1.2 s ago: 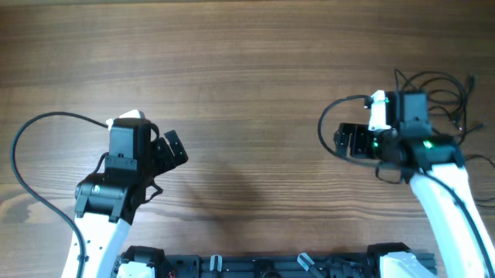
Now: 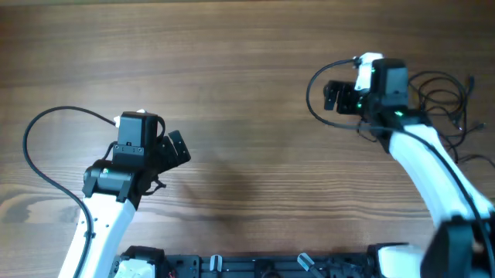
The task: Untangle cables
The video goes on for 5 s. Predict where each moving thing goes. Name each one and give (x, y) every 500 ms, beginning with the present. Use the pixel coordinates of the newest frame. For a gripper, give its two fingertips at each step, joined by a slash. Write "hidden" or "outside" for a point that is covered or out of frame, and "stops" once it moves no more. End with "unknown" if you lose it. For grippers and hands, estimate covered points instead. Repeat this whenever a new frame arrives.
robot's left gripper: (143, 159)/(181, 144) (143, 159)/(181, 144) (144, 159)/(181, 145) (144, 159)/(181, 145) (144, 159)/(181, 145) (144, 159)/(181, 145) (144, 159)/(181, 145) (144, 160)/(181, 145) (144, 160)/(181, 145) (145, 159)/(182, 145) (139, 149)/(176, 134)
robot's right gripper: (326, 88)/(361, 89) (358, 66)/(404, 63) (377, 134)/(426, 140) (388, 157)/(439, 164) (375, 132)/(422, 130) (356, 138)/(399, 135) (348, 145)/(392, 138) stops

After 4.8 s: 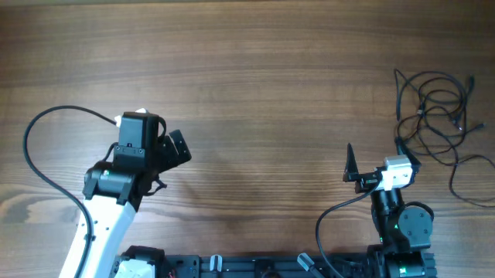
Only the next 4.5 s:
robot's left gripper: (144, 156)/(181, 142) (130, 155)/(163, 141) (117, 141)/(152, 136) (133, 148)/(172, 146) (133, 148)/(171, 146) (136, 146)/(177, 148) (142, 145)/(183, 150) stops

